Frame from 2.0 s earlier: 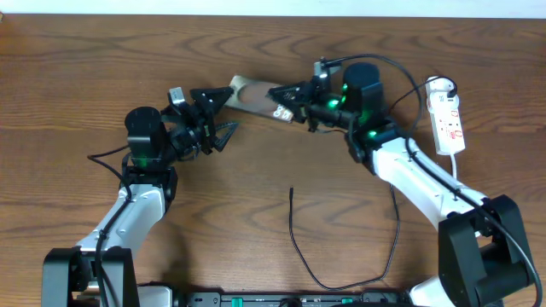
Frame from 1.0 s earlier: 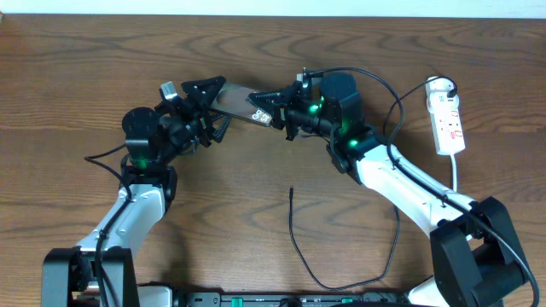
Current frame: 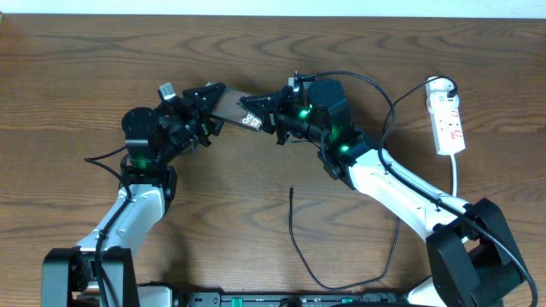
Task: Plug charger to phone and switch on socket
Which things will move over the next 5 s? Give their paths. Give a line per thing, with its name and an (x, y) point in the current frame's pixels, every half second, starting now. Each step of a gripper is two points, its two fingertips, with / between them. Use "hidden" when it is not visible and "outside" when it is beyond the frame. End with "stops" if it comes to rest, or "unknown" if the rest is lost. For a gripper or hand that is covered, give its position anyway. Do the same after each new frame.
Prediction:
Galaxy smartphone: (232, 107) (232, 109) (231, 110) (230, 110) (229, 110) (228, 110) (228, 109) (228, 111) (219, 112) (205, 114) (167, 128)
robot's left gripper: (227, 100)/(223, 85) (227, 97)/(224, 87) (226, 97)/(224, 89) (225, 97)/(223, 91) (223, 96)/(221, 90) (222, 94)/(222, 92) (222, 94)/(221, 93) (222, 94)/(221, 93) (221, 94)/(221, 93) (191, 97)/(191, 96) (157, 109)/(156, 108)
robot's right gripper: (241, 103)/(241, 103) (241, 105)/(242, 106) (241, 105)/(241, 106) (241, 106)/(241, 106) (238, 107)/(238, 107) (238, 106)/(238, 107) (238, 106)/(238, 107) (235, 106)/(237, 112) (224, 99)/(235, 131) (224, 100)/(236, 131) (228, 104)/(245, 130)

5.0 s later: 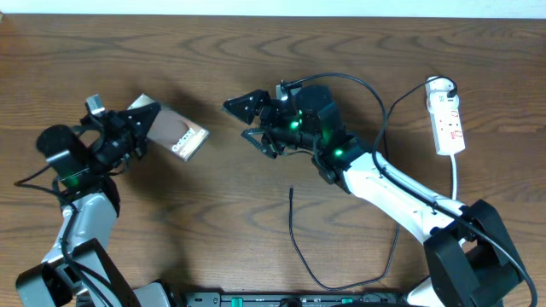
Galaxy smartphone: (167, 127) (165, 145) stops
robot's left gripper: (157, 108)/(157, 107) (162, 121)/(162, 120) stops
robot's right gripper: (227, 105)/(244, 131) (241, 107)/(260, 125) (263, 119)/(290, 135) (286, 135)/(321, 148) (274, 170)/(310, 179) (272, 172)/(311, 180) (267, 185)/(307, 193) (267, 189)/(306, 196) (270, 192)/(305, 198) stops

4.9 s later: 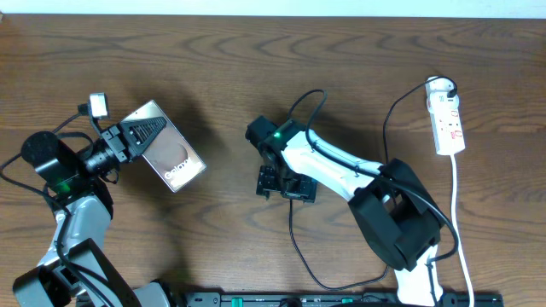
black charger cable: (396, 206) (396, 206) (396, 206) (396, 206) (396, 206) (396, 206) (396, 206) (395, 206) (381, 210) (374, 211) (370, 211)
robot's right gripper: (269, 195)/(303, 200) (272, 196)/(299, 200) (278, 196)/(294, 199) (283, 197)/(289, 198) (285, 198)/(287, 198) (285, 199)/(289, 200) (285, 201)/(287, 201) (285, 201)/(285, 201) (255, 179)/(255, 179) (231, 182)/(231, 182) (223, 192)/(223, 192)

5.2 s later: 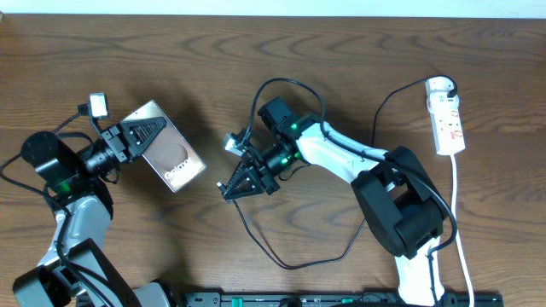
Galaxy smartphone: (163, 146) (172, 146) (182, 147) (181, 144) stops
robot's left gripper: (163, 122)/(163, 121) (172, 122)/(172, 122) (185, 123)/(185, 123) (185, 122)/(185, 122) (183, 117)/(183, 117) (181, 114)/(182, 115) (182, 115)/(182, 115) stops
robot's right gripper: (225, 196)/(225, 196) (223, 198)/(222, 197) (221, 199)/(221, 199) (220, 197)/(219, 197) (218, 195)/(217, 194) (215, 191)/(215, 191) stops

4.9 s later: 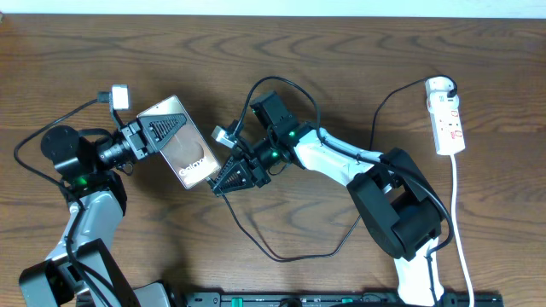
Galaxy smartphone: (180, 142) (180, 142) (180, 142) (178, 142) (166, 142) (155, 142) (150, 142) stops
black charger cable: (363, 211) (363, 211) (363, 211) (363, 211) (364, 211) (365, 211) (377, 209) (388, 205) stops
robot's left gripper: (184, 118)/(184, 118) (183, 118)/(184, 118) (183, 118)/(184, 118) (184, 118)/(184, 119) (184, 118)/(184, 119) (151, 117)/(151, 117) stops
robot's right gripper: (215, 191)/(214, 190) (215, 191)/(214, 190) (215, 191)/(214, 190) (214, 191)/(214, 190) (213, 192)/(212, 191) (212, 188)/(212, 188) (257, 187)/(257, 187) (284, 180)/(284, 180) stops

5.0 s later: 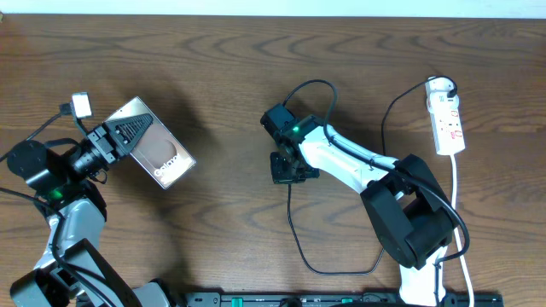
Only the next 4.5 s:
Galaxy smartphone: (150, 142) (150, 142) (150, 142) (150, 142) (154, 142) (162, 142) (161, 140) stops
black charger cable: (390, 205) (390, 205) (387, 206) (376, 213) (369, 218) (359, 218) (356, 217) (353, 215) stops
robot's left gripper: (149, 118)/(149, 118) (149, 118)/(149, 118) (149, 118)/(150, 118) (149, 118)/(150, 118) (155, 118)/(155, 118) (163, 118)/(163, 118) (161, 115)/(161, 115) stops
robot's right gripper: (288, 179)/(288, 179) (286, 181)/(288, 181) (285, 182)/(285, 182) (229, 206)/(229, 206) (216, 212)/(216, 212) (208, 202)/(208, 202) (204, 195)/(204, 195) (201, 187)/(201, 187) (201, 183)/(201, 183) (200, 183)/(200, 183)

